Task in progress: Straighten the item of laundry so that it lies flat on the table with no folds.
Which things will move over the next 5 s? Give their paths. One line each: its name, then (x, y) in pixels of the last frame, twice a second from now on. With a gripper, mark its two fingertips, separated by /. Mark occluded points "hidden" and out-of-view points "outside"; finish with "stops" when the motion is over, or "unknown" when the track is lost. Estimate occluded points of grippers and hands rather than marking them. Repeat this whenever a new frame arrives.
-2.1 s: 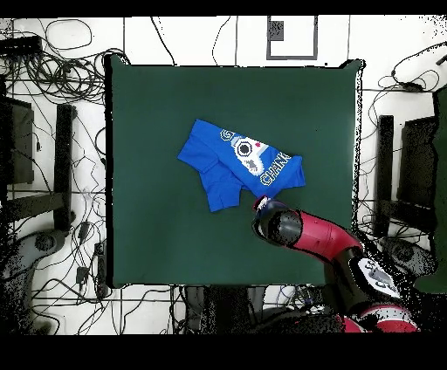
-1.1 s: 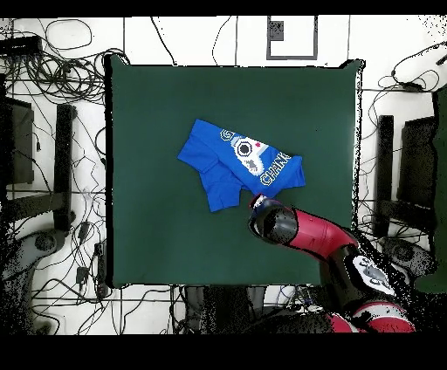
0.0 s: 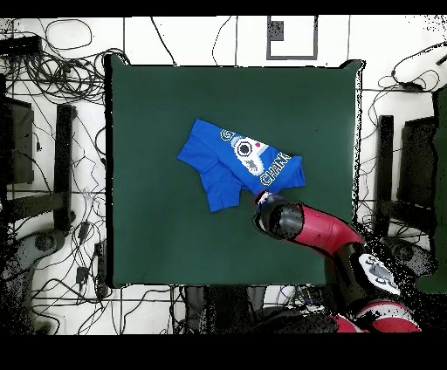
gripper: (266, 196)/(276, 205) (269, 196)/(278, 205) (269, 196)/(278, 205) (267, 195)/(277, 204) (265, 197)/(274, 205) (265, 196)/(274, 205) (266, 197)/(271, 202) (267, 199)/(267, 199) (269, 198)/(269, 198) (281, 190)/(281, 190) (295, 176)/(295, 176)

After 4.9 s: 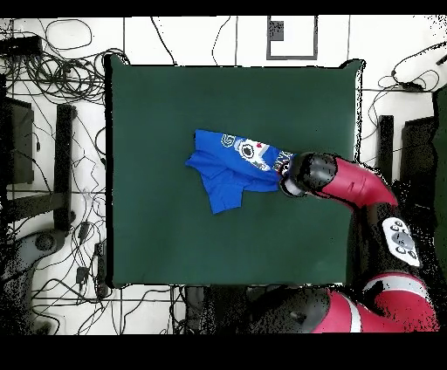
blue T-shirt: (242, 167) (243, 166) (243, 165) (245, 163) (248, 160) (249, 159) (250, 157) (252, 154) stops
gripper: (292, 180)/(292, 180) (296, 167)/(296, 167) (290, 159)/(290, 159) (300, 141)/(300, 141) (312, 130)/(312, 130) (312, 125)/(312, 125) (317, 115)/(317, 115) (318, 112)/(318, 112) (318, 112)/(318, 112) (319, 111)/(319, 111) (320, 100)/(332, 109)

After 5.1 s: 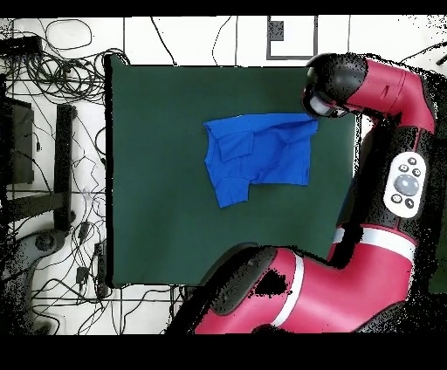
gripper: (323, 98)/(334, 107) (327, 93)/(339, 103) (324, 97)/(335, 107) (316, 105)/(328, 114) (302, 112)/(313, 121) (284, 109)/(292, 121) (279, 106)/(286, 119) (286, 114)/(292, 127) (282, 125)/(288, 138) (276, 128)/(282, 141) (278, 125)/(284, 138)

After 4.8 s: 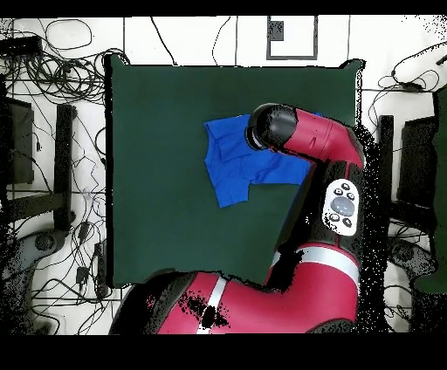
gripper: (276, 127)/(282, 140) (280, 125)/(285, 138) (272, 122)/(277, 135) (260, 118)/(266, 131) (258, 115)/(263, 129) (256, 114)/(261, 128) (254, 116)/(259, 130) (243, 123)/(248, 137) (235, 121)/(238, 135) stops

